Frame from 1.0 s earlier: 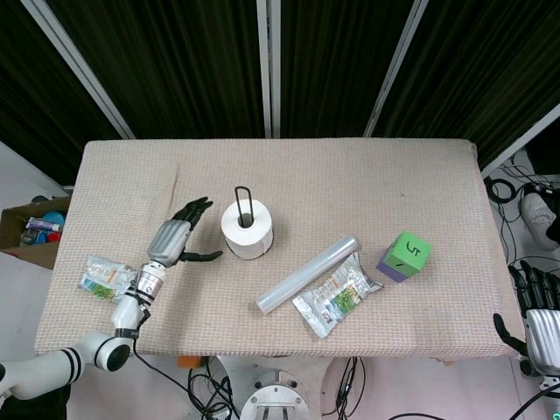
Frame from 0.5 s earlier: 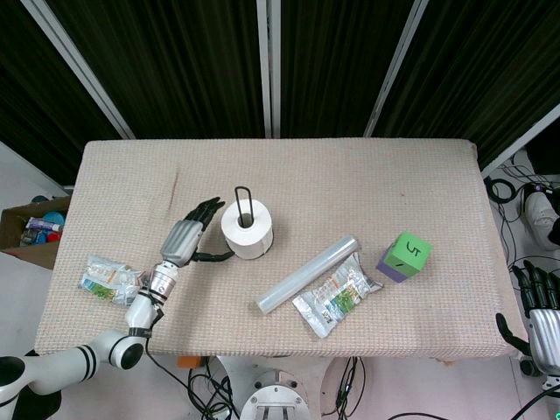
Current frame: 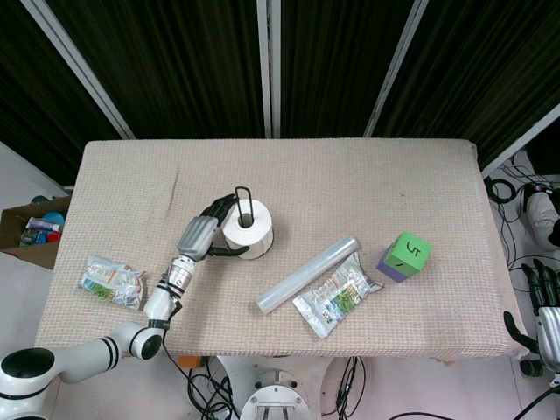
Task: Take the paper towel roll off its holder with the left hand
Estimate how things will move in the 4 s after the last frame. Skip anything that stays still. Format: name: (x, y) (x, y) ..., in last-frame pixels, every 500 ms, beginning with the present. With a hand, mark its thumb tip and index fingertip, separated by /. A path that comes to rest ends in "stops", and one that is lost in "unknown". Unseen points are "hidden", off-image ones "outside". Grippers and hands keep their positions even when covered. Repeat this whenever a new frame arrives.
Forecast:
white paper towel roll: (248, 229) (250, 227) (247, 213) (245, 186) (166, 143) (162, 208) (171, 235) stops
left robot hand: (248, 248)/(238, 198) (257, 247)/(247, 193) (252, 235)/(240, 178) (250, 213)/(235, 151) (180, 175)/(143, 103) (171, 231)/(151, 180) (178, 257)/(162, 207) (159, 273)/(138, 216) (114, 317)/(92, 257)
right robot hand: (507, 312)/(523, 263) (511, 310)/(528, 262) (511, 310)/(528, 263) (512, 311)/(530, 263) (508, 311)/(526, 263) (507, 311)/(524, 263) (506, 311)/(522, 263) (504, 311)/(519, 264) (497, 313)/(510, 266)

